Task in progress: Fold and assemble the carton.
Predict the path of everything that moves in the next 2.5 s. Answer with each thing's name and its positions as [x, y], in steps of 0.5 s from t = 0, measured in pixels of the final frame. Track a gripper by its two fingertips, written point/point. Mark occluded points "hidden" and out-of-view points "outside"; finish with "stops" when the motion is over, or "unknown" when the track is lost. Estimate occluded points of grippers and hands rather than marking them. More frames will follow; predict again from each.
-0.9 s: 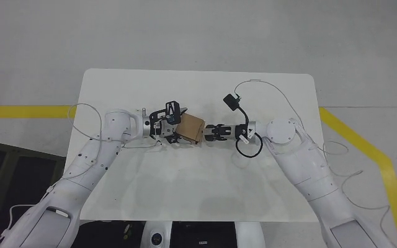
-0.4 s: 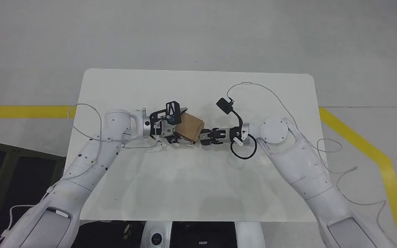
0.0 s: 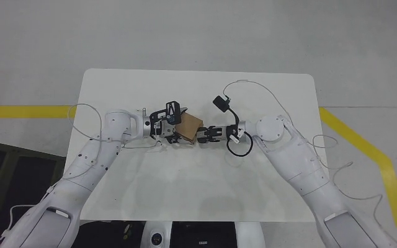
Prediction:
robot's left gripper: [186, 110]/[190, 145] [182, 109]/[187, 144] [178, 106]/[183, 144] [145, 85]/[157, 119] [122, 69]/[139, 104] [112, 60]/[132, 98]
robot's right gripper: [195, 135]/[196, 135] [199, 133]/[199, 133] [212, 124]/[217, 122] [249, 109]/[257, 89] [275, 89]/[303, 65] [288, 83]/[321, 57]

